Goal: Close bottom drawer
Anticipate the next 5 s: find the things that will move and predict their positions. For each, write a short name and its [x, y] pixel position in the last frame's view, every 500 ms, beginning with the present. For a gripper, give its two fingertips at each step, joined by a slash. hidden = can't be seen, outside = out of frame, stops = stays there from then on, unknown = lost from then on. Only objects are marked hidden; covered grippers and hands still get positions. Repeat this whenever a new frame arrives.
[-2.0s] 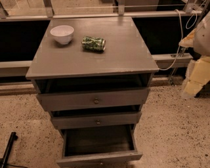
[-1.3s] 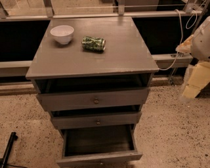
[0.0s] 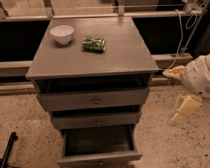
robot gripper with yellow fingers: [163, 73]/[170, 124] [151, 99]/[152, 145] [148, 113]/[137, 154] [148, 117]/[137, 156] [144, 124]/[135, 161] [139, 134]/[135, 166] [130, 142]/[130, 163] [126, 154]/[126, 162] [124, 162]/[124, 163] [120, 164]/[120, 166] [115, 161]/[115, 163]

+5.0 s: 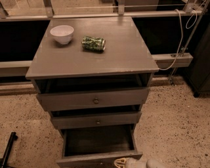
gray wooden drawer with small knob: [99, 146] [99, 144] [99, 143] [99, 143] [99, 141] [99, 139] [99, 138] [99, 136] [98, 135] stops
robot gripper with yellow fingers: [115, 161]/[115, 163] [113, 158]/[113, 159] [112, 156]/[112, 158] [111, 155]/[111, 157] [110, 151]/[110, 153] [108, 148]/[108, 150] [106, 144]/[106, 147] [107, 141]/[106, 143] [106, 138]/[106, 140] [108, 137]/[108, 139] [110, 137]/[110, 139]

